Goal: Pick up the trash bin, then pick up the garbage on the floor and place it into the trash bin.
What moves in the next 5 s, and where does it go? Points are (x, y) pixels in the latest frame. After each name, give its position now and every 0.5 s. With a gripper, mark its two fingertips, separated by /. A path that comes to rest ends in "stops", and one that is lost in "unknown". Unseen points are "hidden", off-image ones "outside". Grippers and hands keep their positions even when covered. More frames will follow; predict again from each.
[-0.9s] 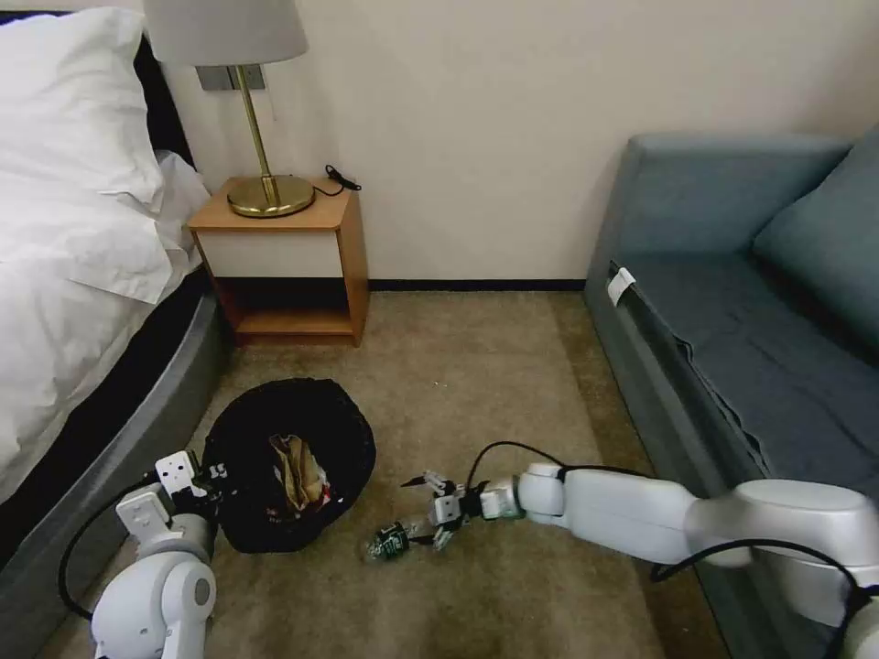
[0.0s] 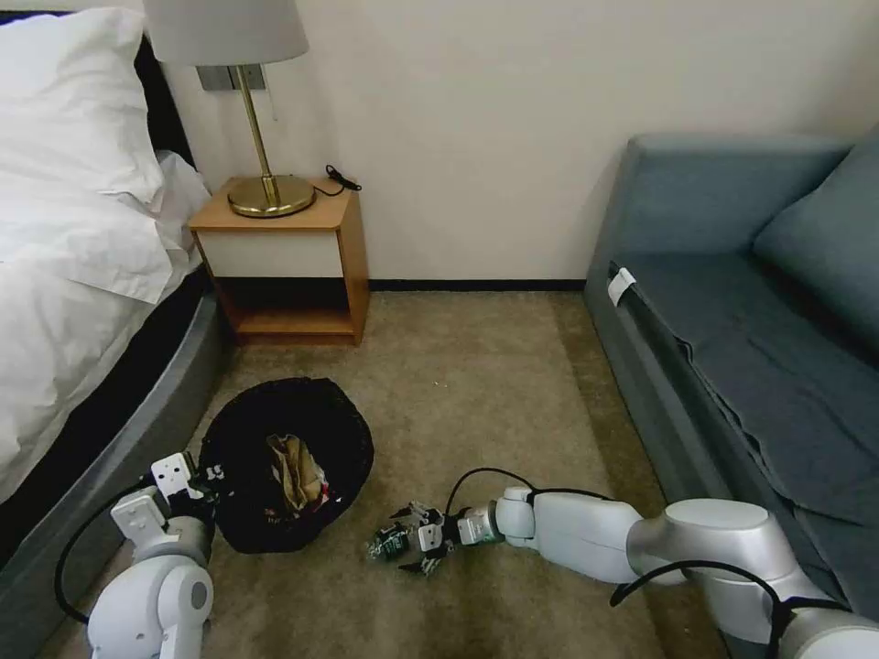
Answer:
black-lined trash bin: (286, 464) (287, 467) (286, 465) (294, 467) (293, 463) (293, 461) (294, 461) (301, 481) (304, 495) stops
clear plastic bottle with green label: (396, 540) (401, 544) (423, 491) (400, 327) (243, 386) (264, 407) hidden (332, 479) stops
robot's left gripper: (214, 461)/(216, 460) (216, 462)/(217, 461) (214, 461)/(216, 460) (222, 460)/(224, 459) (224, 457)/(225, 457) (223, 455)/(224, 455) (224, 455)/(226, 454) (240, 487)/(242, 486) (241, 506)/(242, 505) (223, 491)/(245, 478) (214, 427)/(272, 419)
robot's right gripper: (395, 515)/(404, 565) (401, 530)/(405, 554) (424, 483)/(424, 492) (424, 341)/(421, 350) (258, 385)/(250, 395) (278, 408)/(268, 422) (301, 392)/(267, 438) (320, 358)/(277, 411) (331, 358)/(288, 409) (359, 345)/(315, 393) (480, 292)/(423, 316)

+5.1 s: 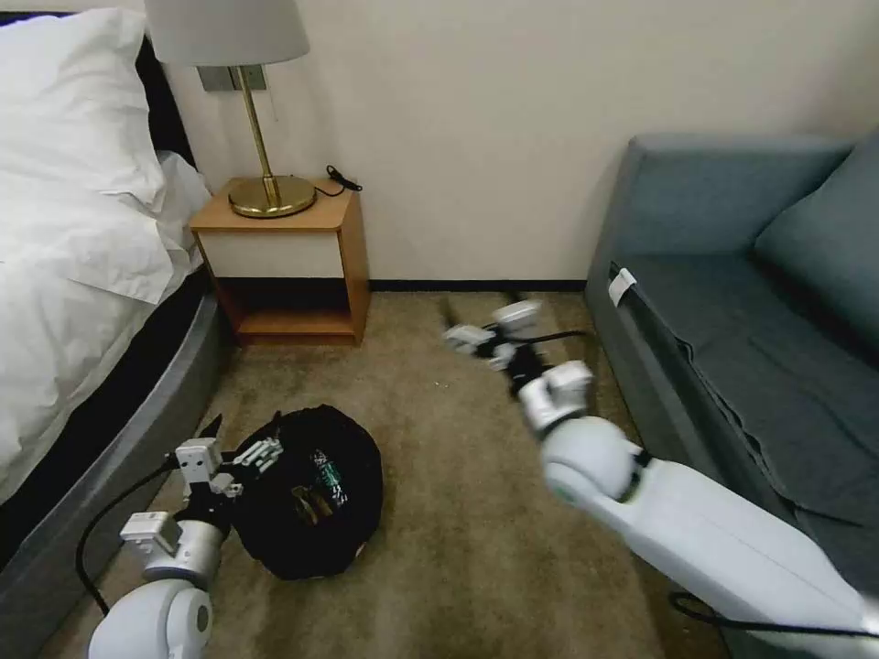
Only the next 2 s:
robot's left gripper: (222, 424)/(282, 418) (248, 418)/(310, 422) stops
robot's right gripper: (513, 282)/(452, 302) (712, 354)/(625, 345) (679, 398)/(595, 383) (670, 404)/(586, 390) (669, 403)/(586, 390)

